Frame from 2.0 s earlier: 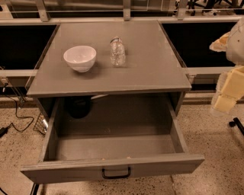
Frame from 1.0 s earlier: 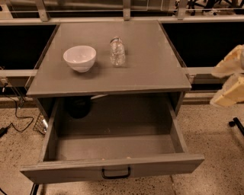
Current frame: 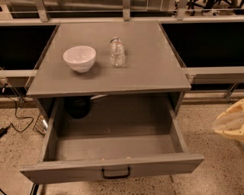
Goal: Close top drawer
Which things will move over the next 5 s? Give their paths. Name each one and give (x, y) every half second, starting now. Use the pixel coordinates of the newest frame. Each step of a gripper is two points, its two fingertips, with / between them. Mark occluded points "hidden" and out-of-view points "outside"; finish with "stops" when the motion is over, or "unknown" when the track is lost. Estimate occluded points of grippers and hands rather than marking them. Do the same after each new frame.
robot gripper with yellow fingers: (213, 124)/(213, 129) (213, 124)/(214, 128) (210, 133)/(211, 137) (206, 147)/(207, 151) (199, 162)/(200, 166) (187, 178)/(188, 182) (175, 186)/(176, 191) (164, 178)/(164, 183) (160, 173)/(159, 178) (158, 172)/(157, 177) (155, 169)/(155, 174)

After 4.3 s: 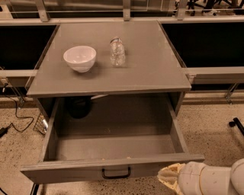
grey top drawer with black handle: (113, 137) (113, 136) (113, 135) (113, 134) (113, 134) (113, 124) (113, 120) stops
robot gripper with yellow fingers: (159, 173)/(158, 177) (156, 170)/(156, 175) (153, 168)/(153, 172) (152, 166)/(151, 170) (152, 166)/(151, 170) (163, 148)/(150, 189) (166, 142)/(149, 193) (162, 148)/(147, 189) (154, 154)/(148, 169) (150, 154)/(149, 158) (149, 147)/(149, 151)

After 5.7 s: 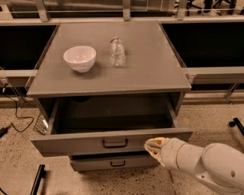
grey top drawer with black handle: (113, 120) (113, 119) (113, 119) (113, 118) (113, 116) (112, 109) stops
robot gripper with yellow fingers: (146, 142)/(145, 146) (143, 140)/(141, 144) (142, 140)/(140, 144) (143, 138)/(139, 147) (144, 134)/(136, 156) (156, 121)/(135, 166) (153, 122)/(135, 161) (146, 129)/(137, 145) (143, 129)/(138, 139) (141, 128)/(139, 133) (138, 125)/(137, 129)

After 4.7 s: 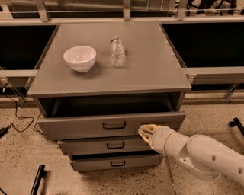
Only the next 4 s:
robot gripper with yellow fingers: (140, 128)/(139, 131) (138, 124)/(136, 127) (135, 119)/(134, 123) (134, 116)/(133, 120) (134, 116)/(133, 120) (136, 122)/(135, 126) (138, 131)/(136, 134) (138, 130)/(136, 135) (139, 127)/(136, 138)

